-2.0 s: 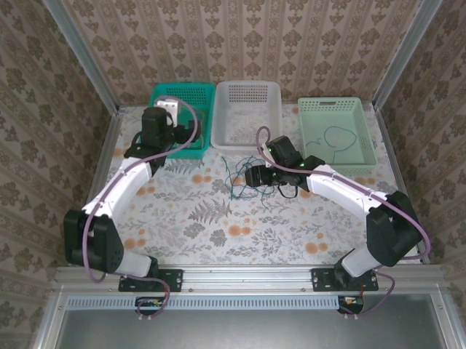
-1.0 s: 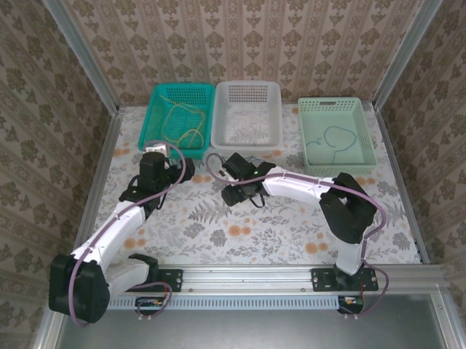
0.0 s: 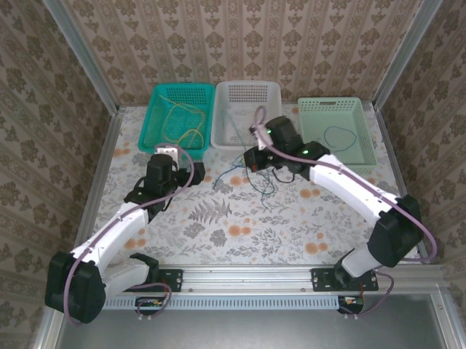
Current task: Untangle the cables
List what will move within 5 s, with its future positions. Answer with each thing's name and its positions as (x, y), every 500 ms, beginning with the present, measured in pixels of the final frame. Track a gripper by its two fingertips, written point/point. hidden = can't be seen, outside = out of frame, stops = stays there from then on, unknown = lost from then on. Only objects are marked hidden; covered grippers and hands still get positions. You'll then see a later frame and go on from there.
green cable: (247, 155) (249, 146) (251, 138) (256, 137) (261, 137) (267, 136) (271, 143) (278, 135) (264, 152) (261, 155) (260, 158)
robot's left gripper: (174, 167)/(199, 165) (205, 165)/(226, 172) (229, 159)/(246, 170) (231, 150)/(247, 163) (251, 152)/(260, 165) (262, 159)/(263, 160) (273, 164)/(273, 164) (250, 150)/(262, 159) (216, 130)/(233, 138) (228, 125)/(238, 132) (234, 125)/(236, 127)
robot's right gripper: (243, 160)/(244, 160) (244, 154)/(244, 154) (255, 144)/(255, 145) (264, 149)/(264, 149) (261, 148)/(261, 148) (266, 146)/(266, 146) (265, 150)/(265, 150) (274, 149)/(274, 149) (266, 163)/(266, 163) (263, 168)/(263, 168) (263, 168)/(263, 168)

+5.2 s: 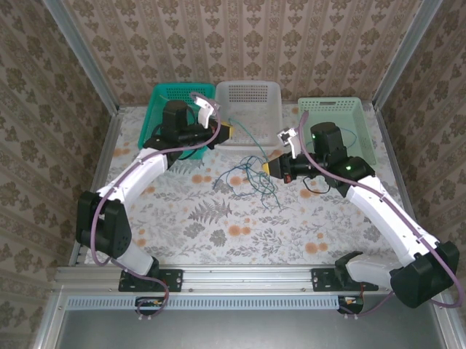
green cable: (261, 159) (267, 175) (275, 176) (267, 159) (263, 132) (260, 110) (255, 110) (255, 117) stops
robot's left gripper: (232, 129)/(233, 129) (223, 139)/(224, 140) (225, 145)/(225, 146) (202, 107)/(216, 130) (156, 103)/(188, 109) (159, 123)/(189, 125) (159, 128)/(188, 130) (160, 132)/(189, 134) (166, 146)/(194, 147) (186, 164)/(210, 166) (192, 166)/(216, 169)
robot's right gripper: (264, 167)/(264, 167) (270, 178)/(270, 178) (281, 167)/(281, 167) (280, 168)/(280, 168) (272, 133)/(272, 133) (264, 99)/(264, 99) (260, 99)/(260, 99) (253, 119)/(269, 122) (255, 103)/(276, 103) (262, 171)/(273, 168) (271, 190)/(280, 187)

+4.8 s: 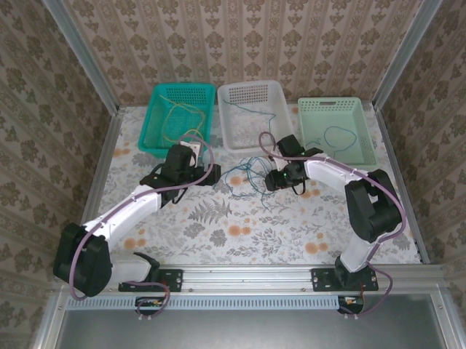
green cable: (259, 180) (259, 180) (259, 182) (264, 184) (273, 190) (275, 192) (275, 192) (275, 192) (277, 188) (276, 184) (274, 176)
blue cable: (242, 180) (242, 180) (242, 180) (242, 181) (247, 184) (248, 185) (248, 185) (248, 185) (256, 183) stops
robot's left gripper: (191, 167)/(216, 169) (192, 167)/(216, 169) (192, 167)/(216, 169) (194, 167)/(218, 170) (200, 168)/(224, 172) (205, 168)/(228, 174) (206, 168)/(229, 175) (206, 168)/(229, 175) (206, 168)/(229, 175) (206, 167)/(229, 174) (216, 167)/(236, 175)
robot's right gripper: (269, 186)/(280, 184) (271, 191)/(278, 189) (276, 189)/(276, 189) (284, 185)/(284, 185) (287, 171)/(288, 171) (280, 191)/(293, 186) (282, 201)/(296, 194) (284, 195)/(294, 190) (289, 192)/(289, 192) (284, 185)/(285, 185) (284, 180)/(285, 180)

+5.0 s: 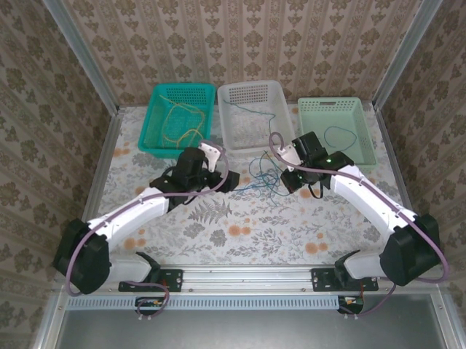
green cable: (274, 176) (274, 176) (274, 176) (280, 174) (286, 172) (287, 169) (277, 166) (268, 164) (263, 165) (259, 165) (262, 161)
blue cable: (257, 184) (260, 183) (258, 182) (256, 182) (258, 182) (257, 184) (252, 189) (248, 192) stops
robot's left gripper: (216, 167)/(237, 175) (245, 180)/(258, 191) (246, 178)/(246, 178) (223, 168)/(223, 168) (195, 168)/(196, 168) (187, 167)/(187, 167) (217, 170)/(223, 172) (215, 166)/(237, 172) (229, 150)/(246, 154) (240, 151)/(249, 152) (236, 149)/(237, 149)
robot's right gripper: (284, 180)/(285, 179) (284, 180)/(284, 180) (286, 180)/(286, 180) (291, 178)/(291, 178) (302, 178)/(303, 178) (293, 172)/(293, 172) (285, 169)/(286, 169) (276, 173)/(276, 173) (272, 172)/(272, 172) (270, 170)/(271, 170) (279, 160)/(279, 160)

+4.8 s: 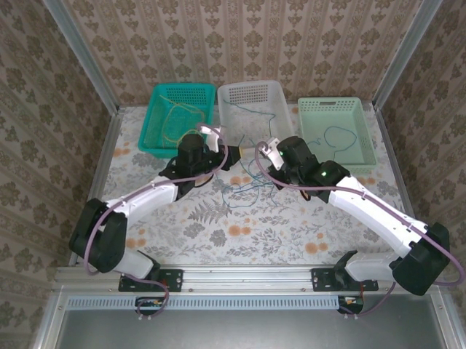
green cable: (258, 164) (267, 155) (273, 153) (279, 152) (294, 111) (261, 113) (257, 120) (253, 127) stops
robot's left gripper: (240, 149)/(241, 149) (233, 148)/(234, 149) (238, 149)/(239, 150) (239, 153)/(240, 154) (213, 141)/(238, 152) (192, 148)/(219, 155) (189, 152)/(216, 158) (189, 155)/(216, 161) (186, 158)/(213, 162) (185, 170)/(209, 167) (191, 171)/(214, 168)
robot's right gripper: (273, 166)/(273, 166) (301, 149)/(301, 149) (304, 151)/(304, 151) (303, 151)/(303, 151) (308, 121)/(308, 121) (287, 106)/(287, 106) (280, 124)/(280, 124) (266, 118)/(276, 127) (258, 110)/(273, 119) (259, 169)/(274, 166) (265, 185)/(275, 177)

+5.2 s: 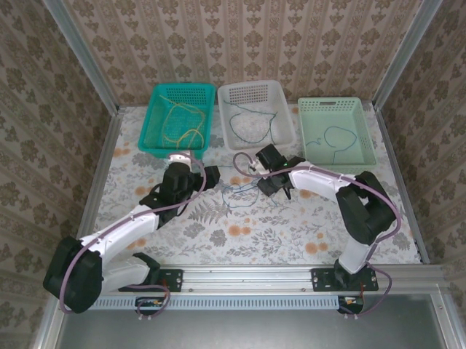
blue cable: (266, 175) (266, 175) (267, 175) (279, 172) (282, 158) (304, 136) (335, 121) (339, 121) (345, 120) (345, 125) (336, 139)
robot's left gripper: (190, 171)/(214, 168) (190, 171)/(214, 168) (189, 169)/(212, 166) (205, 165)/(228, 166) (229, 157)/(248, 165) (239, 153)/(257, 162) (237, 154)/(255, 164) (234, 155)/(253, 164) (233, 158)/(251, 167) (231, 158)/(250, 167) (228, 157)/(247, 166)
robot's right gripper: (265, 187)/(273, 179) (270, 181)/(270, 180) (267, 162)/(267, 162) (277, 143)/(277, 143) (282, 132)/(282, 132) (320, 94)/(320, 94) (357, 66)/(357, 66) (361, 50)/(361, 50) (382, 34)/(382, 34) (339, 70)/(339, 70) (324, 106)/(325, 106)

